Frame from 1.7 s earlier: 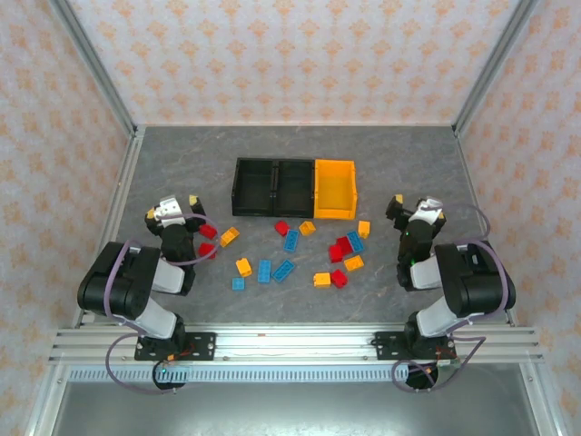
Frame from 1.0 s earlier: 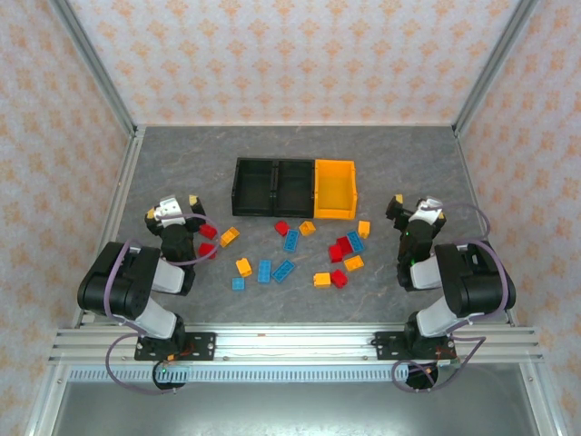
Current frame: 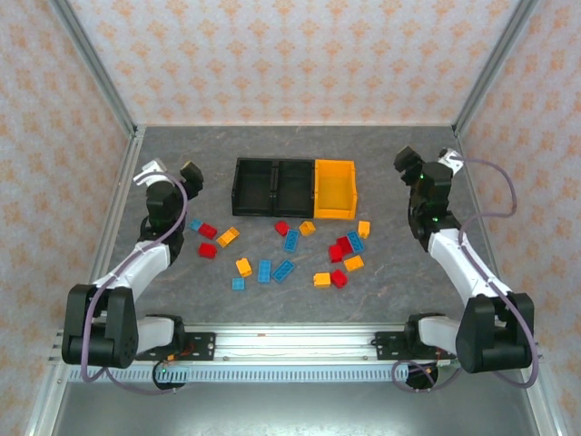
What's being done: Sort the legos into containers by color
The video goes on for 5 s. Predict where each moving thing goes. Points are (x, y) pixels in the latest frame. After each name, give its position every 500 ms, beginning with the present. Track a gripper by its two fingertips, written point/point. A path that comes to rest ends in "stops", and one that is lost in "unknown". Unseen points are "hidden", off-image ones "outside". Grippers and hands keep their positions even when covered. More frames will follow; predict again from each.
small orange brick: (364, 229) (364, 229) hidden hidden hidden hidden (329, 184) stops
robot's left gripper: (165, 178)/(188, 164) (230, 206)/(249, 201) (254, 225)/(272, 222) (255, 225)/(272, 223) (257, 221)/(274, 218) (252, 216)/(269, 211) (247, 217)/(265, 211) (246, 219)/(263, 213) (245, 226)/(261, 220) (254, 253)/(272, 250) (253, 267)/(271, 265)
robot's right gripper: (410, 151)/(430, 168) (368, 205)/(387, 214) (356, 223)/(373, 229) (362, 229)/(371, 232) (365, 205)/(374, 208) (338, 184)/(346, 186) (328, 180)/(336, 182) (326, 179)/(338, 183) (328, 174)/(343, 178) (334, 217)/(349, 220) (334, 226)/(348, 229)

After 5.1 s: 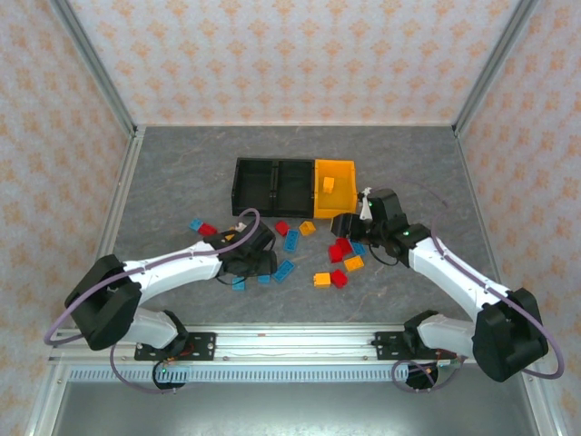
long blue brick: (264, 271) (264, 271) (263, 270) (275, 239) (288, 208) (297, 190) (301, 193) stops
robot's left gripper: (253, 267)/(271, 265) (255, 266)/(270, 265) (259, 263)/(267, 262) (266, 220)/(274, 220) (286, 182)/(293, 182) (290, 183)/(298, 183) (287, 181)/(300, 182) (258, 188)/(275, 188) (226, 220)/(247, 219) (222, 253)/(244, 253) (232, 257)/(243, 258)
robot's right gripper: (334, 225)/(348, 228) (334, 225)/(348, 228) (334, 229)/(348, 232) (330, 231)/(343, 234) (331, 223)/(344, 227) (332, 221)/(345, 226) (333, 221)/(346, 226) (336, 222)/(352, 226) (327, 229)/(344, 231) (321, 235)/(339, 236) (322, 235)/(339, 236)

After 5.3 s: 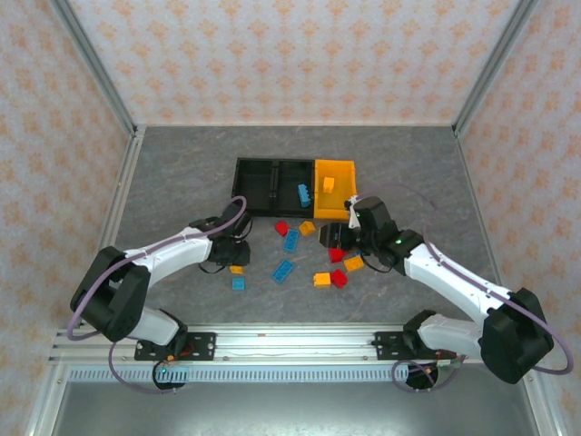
small orange brick: (236, 266) (250, 235) (295, 207) hidden hidden hidden (337, 193) stops
robot's left gripper: (235, 258)/(243, 258) (249, 226)/(257, 226) (294, 197)/(301, 197) (330, 177)/(337, 178) (329, 186)/(341, 187) (324, 185)/(338, 187) (272, 195)/(288, 196) (208, 229)/(226, 221) (194, 256)/(211, 239) (198, 254)/(211, 240) (200, 254)/(211, 243)
robot's right gripper: (322, 235)/(340, 236) (325, 230)/(342, 232) (347, 220)/(363, 226) (359, 220)/(374, 228) (360, 222)/(376, 229) (361, 224)/(377, 231) (324, 226)/(341, 226) (283, 231)/(299, 225) (282, 230)/(299, 224) (285, 227)/(302, 221) (288, 227)/(305, 221)

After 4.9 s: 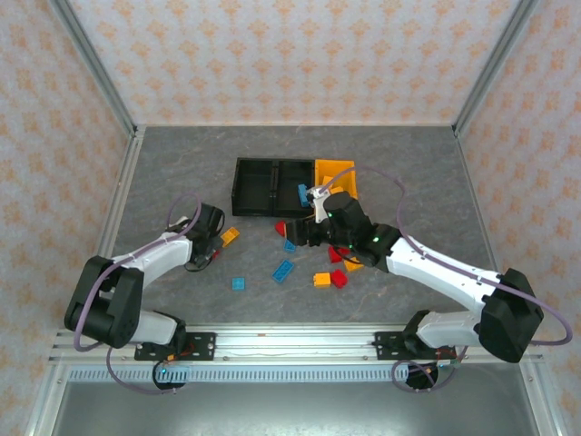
red brick: (211, 251) (209, 251) (219, 215) (244, 184) (258, 187) (261, 193) stops
robot's left gripper: (199, 254)/(211, 242) (201, 252)/(209, 244) (206, 216)/(214, 210) (236, 175)/(245, 170) (249, 183)/(259, 180) (247, 182)/(259, 180) (247, 181)/(264, 178) (261, 226)/(276, 225) (265, 226)/(280, 224) stops
robot's right gripper: (287, 227)/(305, 221) (290, 227)/(308, 221) (293, 224)/(311, 219) (299, 222)/(317, 219) (302, 222)/(321, 219) (305, 223)/(323, 220) (328, 225)/(350, 227) (349, 239)/(370, 243) (358, 248)/(375, 251) (355, 242)/(375, 246) (360, 236)/(369, 238)

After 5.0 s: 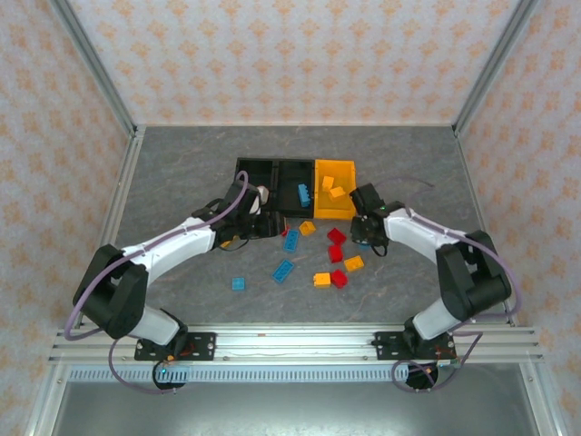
long blue brick: (361, 237) (327, 196) (298, 190) (288, 188) (288, 190) stops
red brick: (335, 253) (335, 253) (335, 253) (335, 253) (335, 253) (335, 253) (335, 253) (335, 253) (332, 249) (312, 222) (269, 190)
robot's left gripper: (267, 228)/(282, 225) (256, 218)/(270, 213) (238, 219)/(252, 212) (234, 222)/(248, 215) (234, 223)/(248, 215) (246, 229)/(260, 224) (265, 245)/(279, 242) (262, 248)/(277, 245) (260, 247)/(275, 244) (237, 231)/(252, 224) (214, 224)/(229, 214)
robot's right gripper: (360, 236)/(369, 238) (323, 193)/(331, 194) (284, 184)/(292, 185) (285, 184)/(294, 186) (283, 185)/(296, 186) (303, 195)/(321, 196) (330, 244)/(351, 243) (329, 250)/(343, 249) (331, 251)/(339, 251) (310, 213)/(318, 212) (261, 183)/(269, 183)

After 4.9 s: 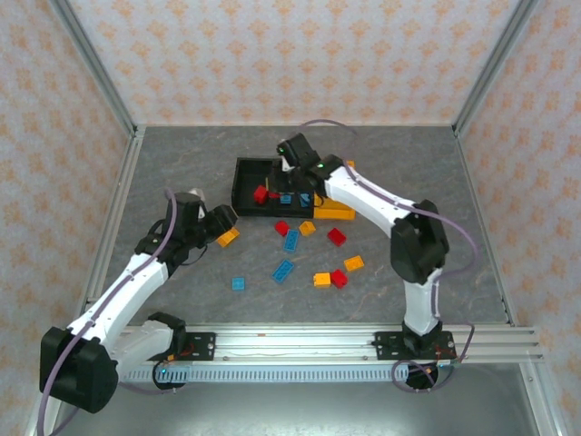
red brick: (274, 191) (250, 188) (250, 198) (250, 198) (250, 198) (250, 198) (250, 198) (250, 198) hidden hidden hidden
long orange brick: (229, 236) (229, 236) (229, 236) (229, 236) (229, 236) (229, 237) (230, 238) (231, 239) (233, 240) (239, 235) (250, 223)
robot's left gripper: (218, 225)/(232, 215) (212, 224)/(225, 214) (212, 228)/(225, 217) (213, 228)/(230, 220) (212, 223)/(231, 223) (220, 229)/(239, 232) (225, 235)/(241, 238) (226, 234)/(242, 238) (224, 236)/(243, 241) (234, 238)/(241, 240) (255, 210)/(263, 211)
robot's right gripper: (272, 186)/(280, 186) (245, 184)/(253, 183) (240, 189)/(254, 188) (256, 187)/(271, 185) (296, 248)/(310, 242) (295, 246)/(309, 240) (295, 246)/(308, 240) (294, 246)/(308, 241) (293, 246)/(306, 241) (293, 247)/(306, 242) (311, 231)/(325, 230)

